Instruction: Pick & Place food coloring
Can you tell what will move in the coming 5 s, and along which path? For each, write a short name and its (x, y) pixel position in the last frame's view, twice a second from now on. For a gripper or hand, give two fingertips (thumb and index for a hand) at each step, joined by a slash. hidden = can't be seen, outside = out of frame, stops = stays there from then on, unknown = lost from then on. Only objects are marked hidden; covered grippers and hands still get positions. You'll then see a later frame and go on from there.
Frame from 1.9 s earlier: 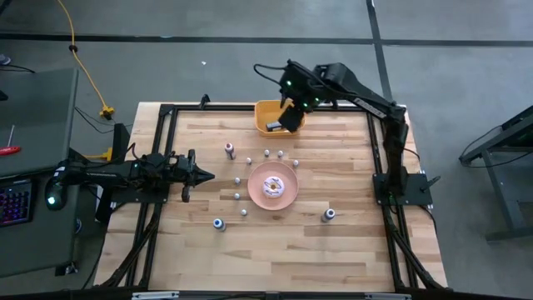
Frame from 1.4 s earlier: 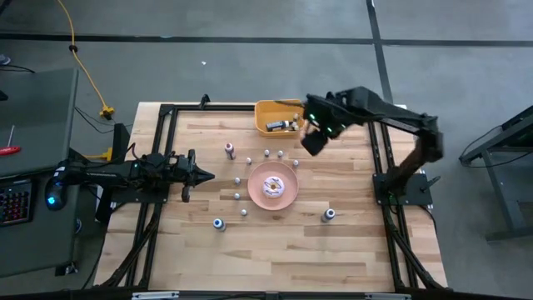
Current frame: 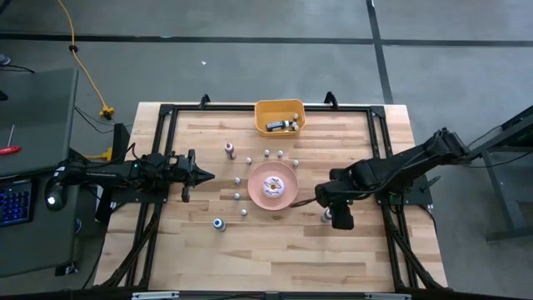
purple-tipped food coloring bottle: (328, 216) hidden hidden hidden hidden hidden (307, 179) (281, 122) (270, 109) (266, 98) hidden
right gripper: (326, 203)/(328, 218) (325, 205)/(330, 219) (324, 207)/(331, 220) (325, 210)/(331, 220) (326, 212)/(331, 219) (318, 198)/(323, 205) (306, 175)/(311, 182) (282, 118)/(287, 126) (269, 104)/(275, 112) (266, 95)/(273, 101) (274, 95)/(281, 101)
human hand: outside outside outside outside outside outside outside outside (279, 298)/(291, 292) (286, 288)/(292, 278) (293, 279)/(295, 265)

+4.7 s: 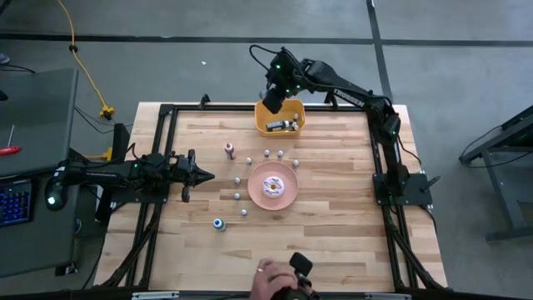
purple-tipped food coloring bottle: (267, 95) hidden hidden hidden hidden (291, 112) stops
right gripper: (267, 92)/(274, 98) (278, 97)/(285, 103) (284, 103)/(291, 109) (287, 108)/(294, 114) (286, 107)/(296, 115) (282, 99)/(294, 108) (282, 100)/(295, 109) (290, 115)/(299, 126) (298, 133)/(303, 146) (297, 144)/(301, 155) (296, 155)/(300, 165)
human hand: (291, 282)/(292, 268) (295, 277)/(297, 262) (288, 264)/(292, 254) (292, 259)/(297, 249) (292, 259)/(297, 249) (294, 261)/(298, 250) (293, 287)/(300, 279) outside outside outside outside

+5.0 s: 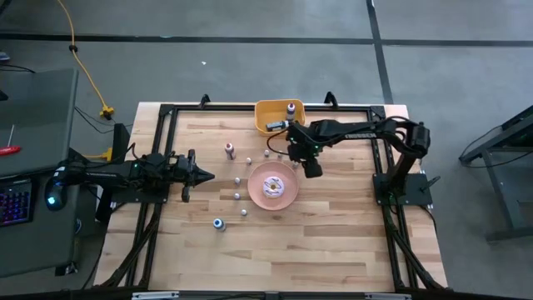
right gripper: (296, 155)/(300, 165) (294, 158)/(298, 167) (294, 160)/(298, 166) (294, 161)/(297, 166) (294, 160)/(297, 165) (294, 156)/(297, 161) (286, 138)/(288, 143) (273, 113)/(277, 118) (261, 105)/(266, 108) (268, 110)/(272, 113) (275, 118)/(279, 121)
human hand: outside outside outside outside outside outside outside outside (260, 294)/(280, 289) (266, 280)/(275, 268) (267, 277)/(276, 267)

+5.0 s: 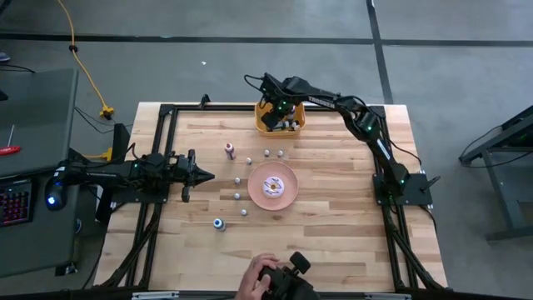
right gripper: (275, 118)/(279, 121) (277, 118)/(281, 122) (277, 118)/(281, 122) (276, 117)/(282, 123) (274, 117)/(282, 124) (272, 119)/(279, 126) (270, 121)/(277, 128) (272, 128)/(278, 135) (279, 141)/(284, 149) (284, 150)/(288, 157) (283, 150)/(287, 157)

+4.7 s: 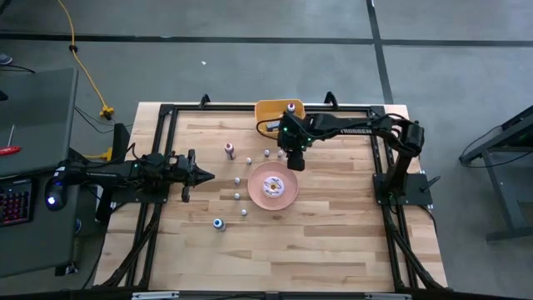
right gripper: (286, 152)/(290, 158) (281, 148)/(285, 156) (276, 146)/(280, 153) (276, 147)/(280, 155) (277, 149)/(281, 157) (277, 149)/(281, 157) (278, 150)/(281, 157) (278, 152)/(281, 157) (276, 148)/(279, 153) (265, 130)/(269, 134) (268, 116)/(272, 120)

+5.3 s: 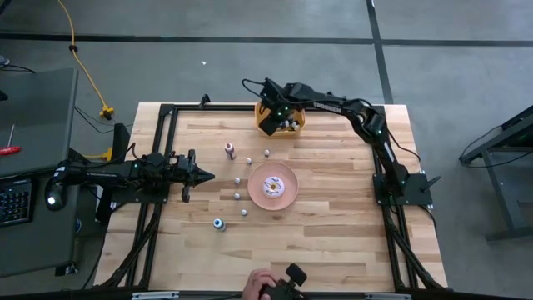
right gripper: (272, 118)/(276, 122) (279, 120)/(283, 123) (284, 123)/(288, 127) (284, 123)/(288, 127) (282, 121)/(289, 127) (281, 120)/(287, 126) (273, 131)/(279, 137) (271, 138)/(275, 145) (270, 140)/(274, 146) (266, 142)/(271, 148) (265, 147)/(270, 153)

